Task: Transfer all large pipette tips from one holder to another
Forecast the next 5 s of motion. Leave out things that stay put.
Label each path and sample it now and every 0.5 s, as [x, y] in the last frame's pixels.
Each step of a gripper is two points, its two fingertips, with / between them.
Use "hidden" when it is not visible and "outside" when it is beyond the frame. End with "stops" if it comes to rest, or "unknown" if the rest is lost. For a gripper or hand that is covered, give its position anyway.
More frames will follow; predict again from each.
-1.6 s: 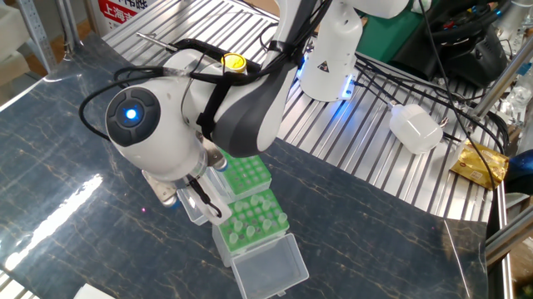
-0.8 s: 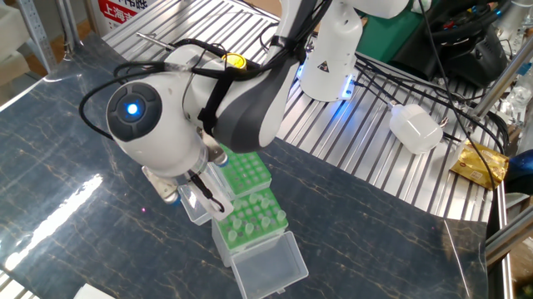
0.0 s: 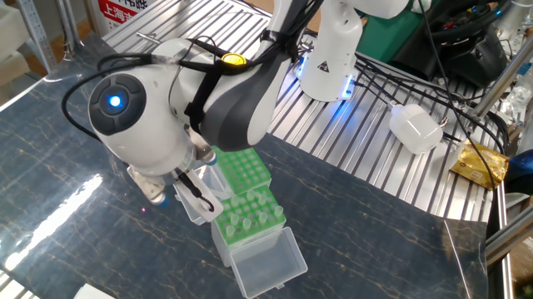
green holder with pipette tips: [257, 239] [257, 239] [257, 239] [257, 239] [266, 238] [271, 238] stops
gripper: [185, 175]/[209, 205] [183, 179]/[207, 210] [184, 186]/[207, 218] [191, 192]/[213, 224] [206, 200]/[226, 234] [212, 200]/[231, 235] [211, 200]/[230, 235] [207, 199]/[226, 236] [199, 204]/[214, 243] [195, 208]/[210, 248] [194, 210]/[208, 250]

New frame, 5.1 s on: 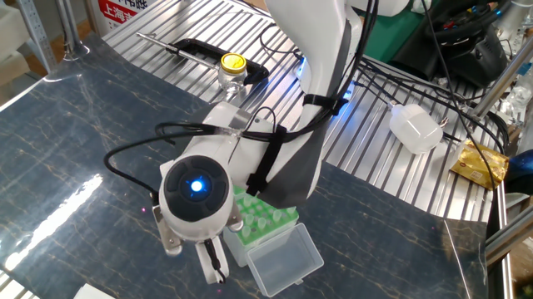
gripper: [194, 210]/[208, 250] [191, 210]/[205, 250] [192, 209]/[206, 248] [192, 207]/[205, 247] [190, 206]/[204, 246] [190, 206]/[203, 245] [189, 205]/[203, 243] [189, 205]/[203, 243] [189, 205]/[203, 243] [189, 205]/[203, 243] [194, 220]/[197, 227]

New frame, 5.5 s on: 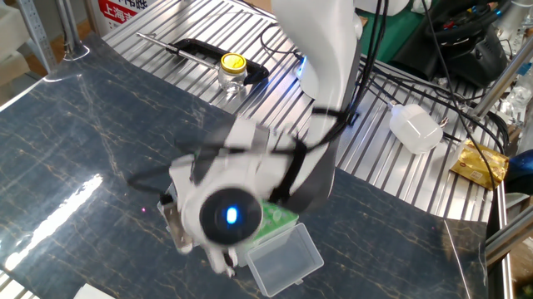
large clear pipette tip: hidden hidden hidden [205, 174] [205, 170] [206, 154] [205, 144] [206, 141] [206, 141] [205, 144] [208, 140]
gripper: [196, 212]/[198, 216] [200, 190]/[202, 194] [206, 171]/[208, 176] [209, 167]/[211, 171] [212, 159]/[214, 163] [213, 151]/[214, 155] [214, 134]/[215, 138] [214, 126]/[215, 130] stops

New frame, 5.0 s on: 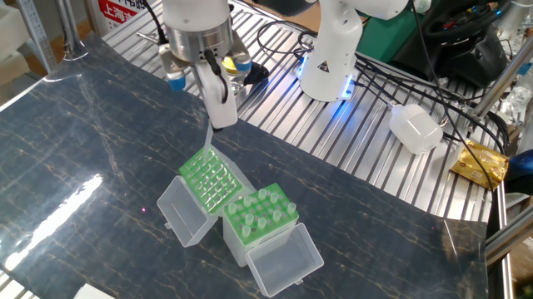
large clear pipette tip: [208, 140] [219, 134] [230, 127] [245, 127] [261, 128] [270, 142] [272, 148] [272, 149] [272, 152] [272, 153] [276, 155]
gripper: [216, 125]/[218, 129] [226, 115]/[228, 119] [238, 107]/[239, 110] [259, 104]/[260, 107] [267, 109]/[267, 112] [275, 120]/[275, 124] [278, 130]/[278, 133] [280, 138]/[280, 141] [280, 137]/[280, 141] [280, 136]/[280, 140] [287, 139]/[287, 143]

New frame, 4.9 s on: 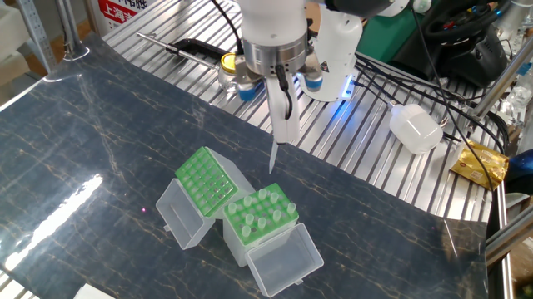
large clear pipette tip: [274, 154] [282, 158] [285, 164] [284, 168] [283, 171] [281, 174] [280, 178] [278, 182] [277, 186] [276, 191] [274, 195]
gripper: [282, 137]/[283, 141] [293, 144]/[293, 148] [293, 149]/[293, 153] [290, 153]/[291, 157] [289, 156]/[290, 160] [289, 159]/[290, 163] [289, 163]/[289, 167] [289, 171]/[290, 175] stops

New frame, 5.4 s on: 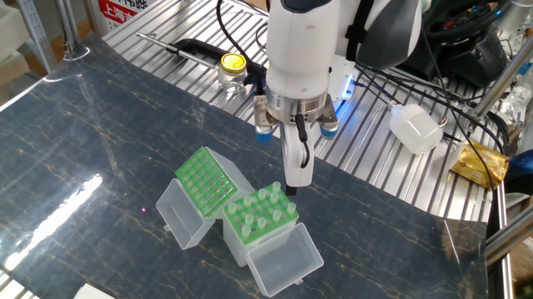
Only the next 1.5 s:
gripper: [287, 158]/[291, 190] [284, 149]/[295, 183] [280, 141]/[298, 174] [274, 133]/[299, 164]

